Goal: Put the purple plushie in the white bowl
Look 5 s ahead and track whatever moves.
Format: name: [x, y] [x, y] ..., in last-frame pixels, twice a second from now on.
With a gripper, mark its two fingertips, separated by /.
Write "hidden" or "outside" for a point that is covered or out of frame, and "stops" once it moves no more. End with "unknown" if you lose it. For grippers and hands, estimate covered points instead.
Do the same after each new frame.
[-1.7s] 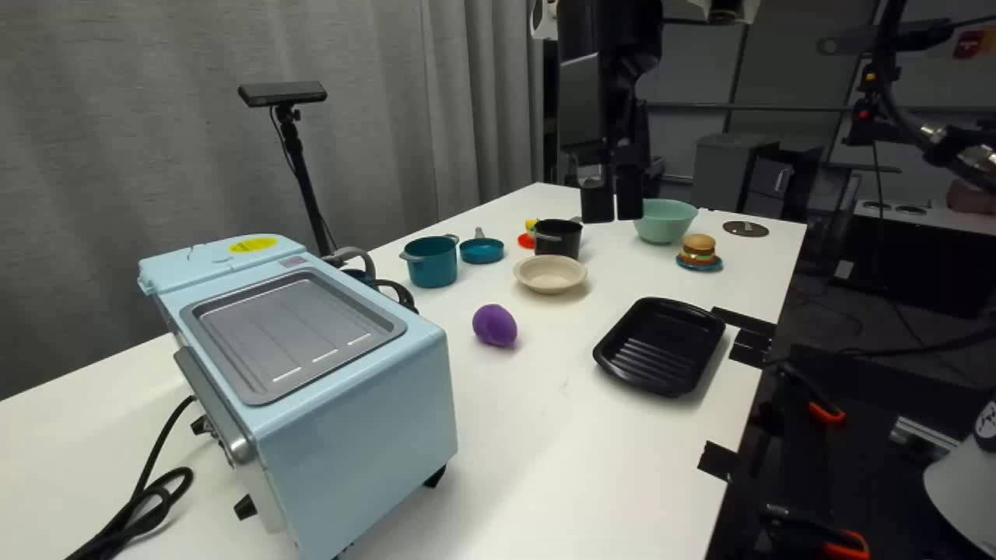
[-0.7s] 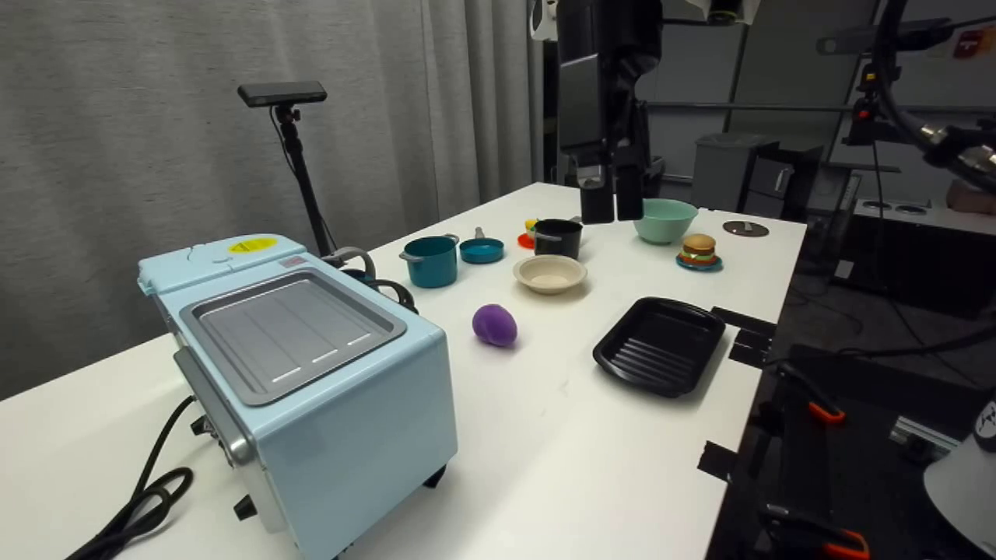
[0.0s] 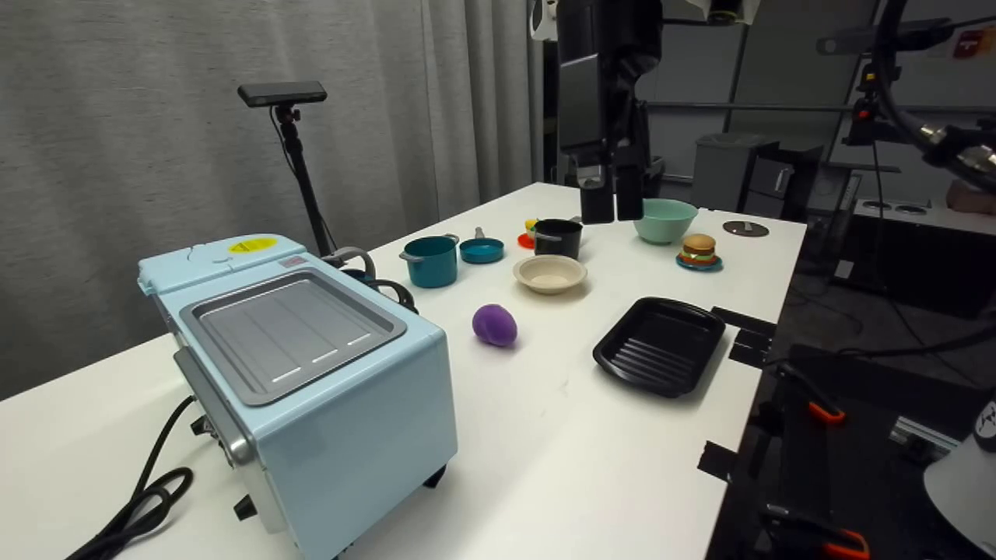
gripper: [629, 217]/[601, 221] [620, 217]/[589, 220] [559, 211]/[516, 215] [509, 215]/[466, 224] [497, 230]/[458, 244] [495, 249]/[458, 266] [493, 253]/[457, 272] [502, 259]/[467, 278] [513, 275]/[480, 295] [511, 294]/[479, 315] [509, 314]/[486, 330]

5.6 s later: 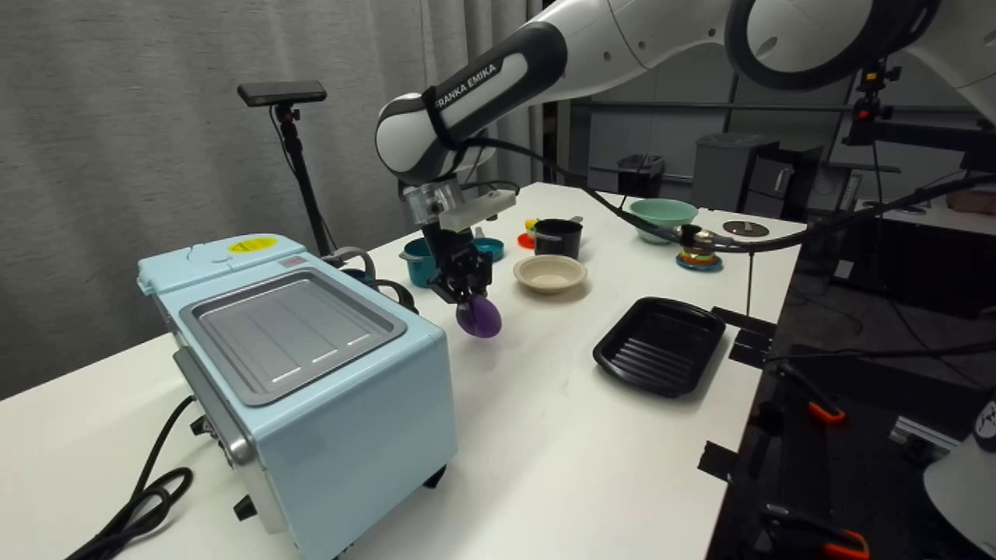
purple plushie: [478, 316] [488, 279] [499, 242] [514, 212] [540, 215] [544, 237] [545, 247] [546, 256] [546, 266] stops
gripper: [486, 312]/[477, 318] [470, 263]/[461, 268] [487, 223]/[478, 228] [521, 209]/[512, 213] [546, 211]/[538, 214] [550, 235]/[542, 238] [551, 258]/[542, 261] [554, 267]/[545, 270] [561, 257]/[535, 267] [558, 236]/[522, 246] [557, 223]/[521, 232]

